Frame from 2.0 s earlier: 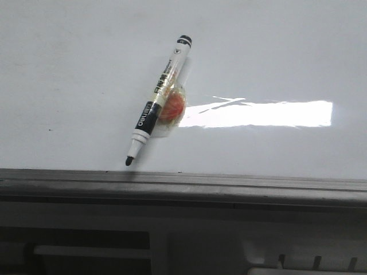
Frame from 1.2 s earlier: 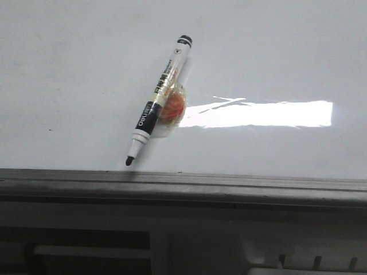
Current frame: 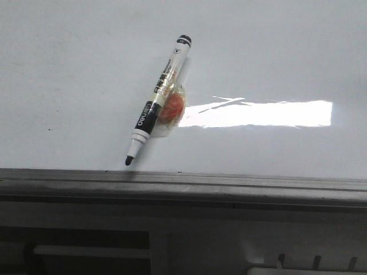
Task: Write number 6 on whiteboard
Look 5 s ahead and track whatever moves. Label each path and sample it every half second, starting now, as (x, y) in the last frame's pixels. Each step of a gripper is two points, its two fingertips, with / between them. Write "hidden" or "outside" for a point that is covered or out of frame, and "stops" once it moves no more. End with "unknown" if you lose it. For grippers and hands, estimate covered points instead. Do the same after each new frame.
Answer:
whiteboard marker with taped red magnet: (159, 101) (159, 101) (159, 101) (171, 94) (184, 95) (186, 99) (184, 119) (183, 128) (185, 106) (183, 119) (185, 118)
left gripper: outside (37, 73)/(11, 40) (161, 106)/(135, 60) (152, 127)/(136, 85) (141, 149)/(134, 104) (138, 153)/(133, 106) (130, 167)/(129, 119) (128, 173)/(128, 125) (135, 155)/(125, 99) (134, 166)/(132, 117) (148, 153)/(137, 80)
right gripper: outside outside outside outside outside (202, 57)/(221, 72) (169, 84)/(188, 96) (153, 103)/(173, 112) (131, 129)/(161, 115) (164, 123)/(175, 106) (164, 119)/(175, 106)

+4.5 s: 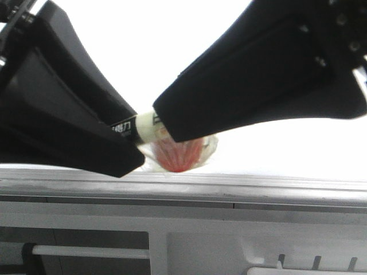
whiteboard marker with taped red magnet: (183, 119) (185, 118) (201, 84) hidden hidden (299, 2) (298, 14) (292, 32) (292, 58) (338, 115) (310, 103)
left gripper: (134, 166)/(132, 117) (148, 153)/(137, 80) (159, 143)/(141, 49) outside outside outside outside outside outside outside outside
right gripper: (164, 123)/(175, 106) (164, 119)/(175, 106) (188, 82)/(197, 72) outside outside outside (300, 9)/(307, 6) (287, 23)/(297, 21) (285, 49)/(296, 47) (331, 109)/(342, 103) (301, 97)/(312, 92)

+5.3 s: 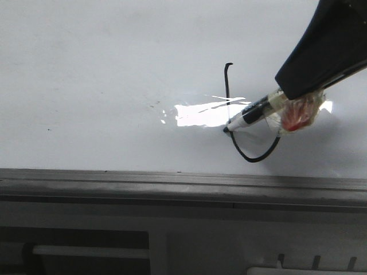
whiteboard marker with taped red magnet: (292, 96) (274, 24) (252, 146) (234, 148) (216, 145) (204, 133) (157, 98) (120, 70) (130, 71) (133, 76) (131, 78)
left gripper: outside outside (89, 255)/(100, 168) (180, 236)/(169, 152) (192, 224)/(171, 153) (187, 208)/(167, 142) (157, 147)/(153, 92) (135, 99)/(145, 52) (143, 100)/(159, 54) (169, 97)/(175, 48) outside
right gripper: (283, 89)/(295, 86) outside (245, 149)/(255, 129) (223, 148)/(235, 129) (206, 144)/(220, 126) (205, 142)/(215, 120) outside outside outside outside outside

